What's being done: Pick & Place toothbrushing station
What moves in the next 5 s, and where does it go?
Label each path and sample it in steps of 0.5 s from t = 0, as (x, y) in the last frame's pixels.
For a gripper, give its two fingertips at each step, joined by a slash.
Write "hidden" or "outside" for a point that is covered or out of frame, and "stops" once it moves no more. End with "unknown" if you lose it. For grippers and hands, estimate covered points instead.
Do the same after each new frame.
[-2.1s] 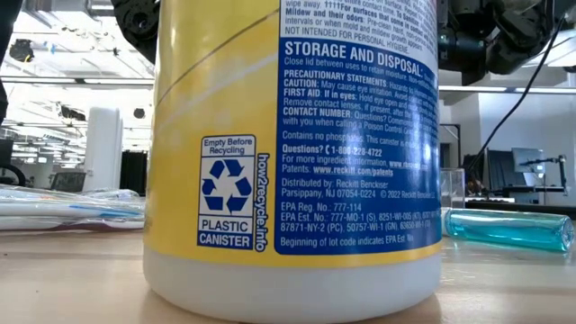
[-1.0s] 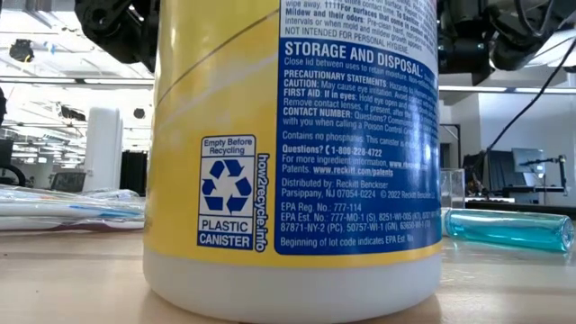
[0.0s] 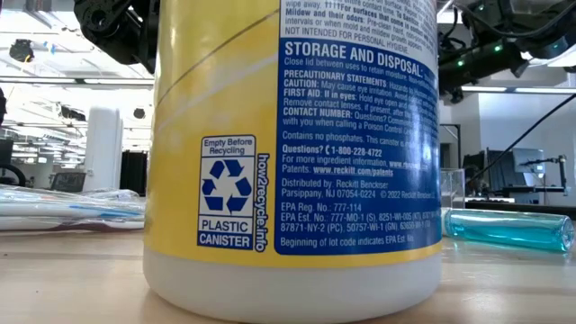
robot's left gripper: (314, 40)/(315, 35) (314, 40)/(315, 36) (314, 40)/(315, 36) (314, 40)/(315, 36) (314, 40)/(315, 36) (313, 42)/(315, 38) (313, 42)/(315, 38) (313, 43)/(315, 39) (313, 45)/(315, 41) (312, 57)/(313, 53) (273, 95)/(275, 92)
robot's right gripper: (401, 95)/(401, 95) (414, 108)/(414, 108) (413, 121)/(414, 121) (411, 136)/(412, 136) (410, 146)/(412, 147) (407, 146)/(410, 146) (402, 145)/(410, 147) (402, 148)/(409, 149) (405, 142)/(412, 144) (411, 136)/(417, 139) (401, 118)/(403, 122)

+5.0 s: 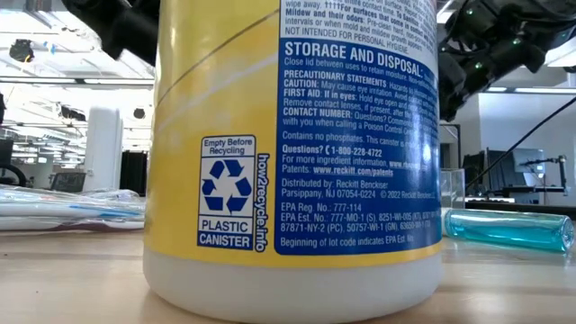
plastic-wrapped purple toothbrush: (76, 195) (76, 195) (76, 195) (76, 195) (76, 195) (76, 196) (85, 189) (97, 176) hidden hidden hidden
robot's left gripper: (273, 95)/(275, 92) (194, 109)/(197, 105) (151, 132)/(158, 125) (119, 148)/(128, 143) (110, 172)/(119, 168) (115, 177)/(124, 173) (124, 182)/(129, 180) (164, 137)/(166, 136) (226, 71)/(227, 70) (256, 19)/(256, 18) (289, 18)/(290, 16)
robot's right gripper: (401, 118)/(403, 122) (388, 103)/(387, 109) (387, 102)/(386, 107) (387, 102)/(386, 107) (385, 98)/(384, 103) (385, 98)/(384, 103) (385, 98)/(384, 103) (385, 98)/(384, 103) (382, 93)/(382, 99) (364, 78)/(363, 85) (355, 70)/(354, 78)

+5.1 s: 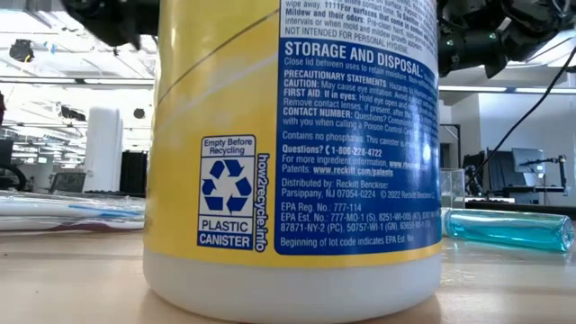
robot's left gripper: (300, 16)/(301, 14) (341, 21)/(341, 19) (350, 20)/(351, 19) (351, 21)/(352, 20) (351, 22)/(352, 21) (351, 21)/(353, 19) (331, 10)/(335, 3) (314, 28)/(318, 21) (314, 27)/(317, 20) (313, 30)/(317, 23) (311, 36)/(314, 29)
robot's right gripper: (355, 68)/(353, 75) (357, 59)/(354, 68) (359, 47)/(354, 57) (359, 44)/(354, 54) (339, 46)/(335, 56) (338, 52)/(337, 54) (339, 55)/(339, 57) (358, 74)/(358, 75) (380, 93)/(380, 94) (391, 104)/(392, 105) (398, 111)/(399, 112)

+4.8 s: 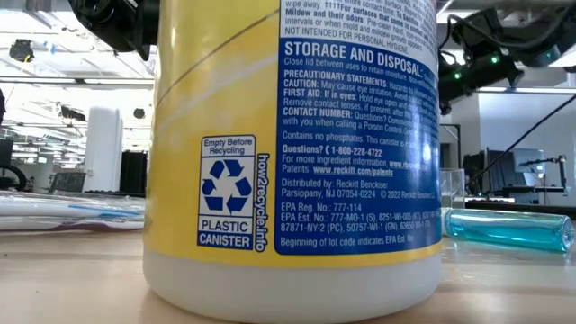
robot's right gripper: (393, 109)/(394, 110) (408, 113)/(409, 114) (414, 122)/(415, 123) (413, 138)/(414, 138) (408, 156)/(409, 156) (406, 161)/(409, 162) (405, 163)/(409, 164) (405, 162)/(408, 163) (405, 152)/(410, 154) (405, 147)/(412, 149) (406, 137)/(412, 140)

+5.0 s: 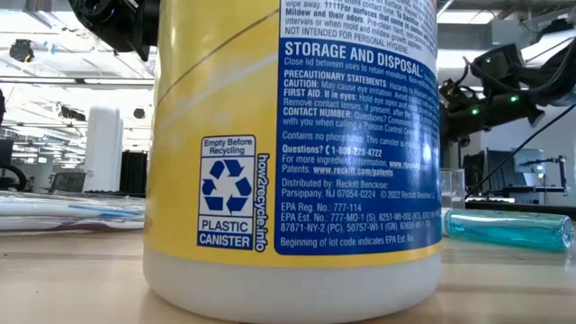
plastic-wrapped toothbrush: (126, 202) (126, 202) (126, 202) (126, 202) (126, 202) (126, 202) (126, 202) (126, 202) (134, 197) (140, 192) hidden
robot's left gripper: (311, 40)/(314, 33) (304, 57)/(307, 51) (250, 101)/(254, 97) (218, 138)/(222, 136) (202, 151)/(205, 149) (180, 168)/(186, 166) (162, 183)/(168, 182) (162, 184)/(166, 183) (163, 184)/(163, 184) (186, 157)/(186, 157) (243, 79)/(243, 79)
robot's right gripper: (406, 137)/(412, 140) (396, 113)/(396, 118) (396, 99)/(392, 106) (397, 96)/(392, 103) (396, 96)/(392, 103) (396, 96)/(392, 103) (396, 96)/(392, 103) (396, 96)/(392, 103) (396, 96)/(392, 103) (396, 96)/(392, 103) (395, 91)/(391, 98)

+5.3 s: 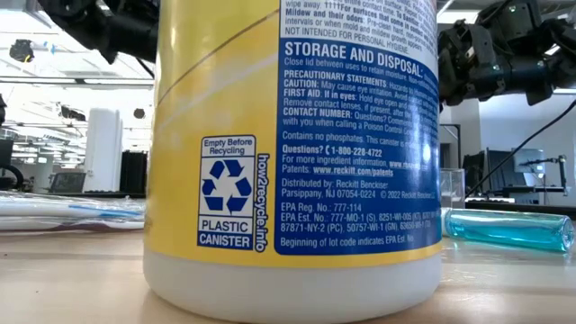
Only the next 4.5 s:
robot's left gripper: (267, 63)/(267, 63) (314, 47)/(314, 47) (360, 46)/(360, 46) (371, 45)/(371, 45) (369, 45)/(369, 45) (368, 43)/(368, 43) (379, 50)/(379, 50) (385, 45)/(385, 45) stops
robot's right gripper: (394, 87)/(390, 94) (392, 69)/(388, 78) (392, 62)/(388, 71) (392, 60)/(388, 69) (393, 52)/(388, 61) (393, 50)/(388, 59) (393, 50)/(389, 59) (391, 60)/(387, 69) (391, 50)/(389, 54) (390, 53)/(390, 53)

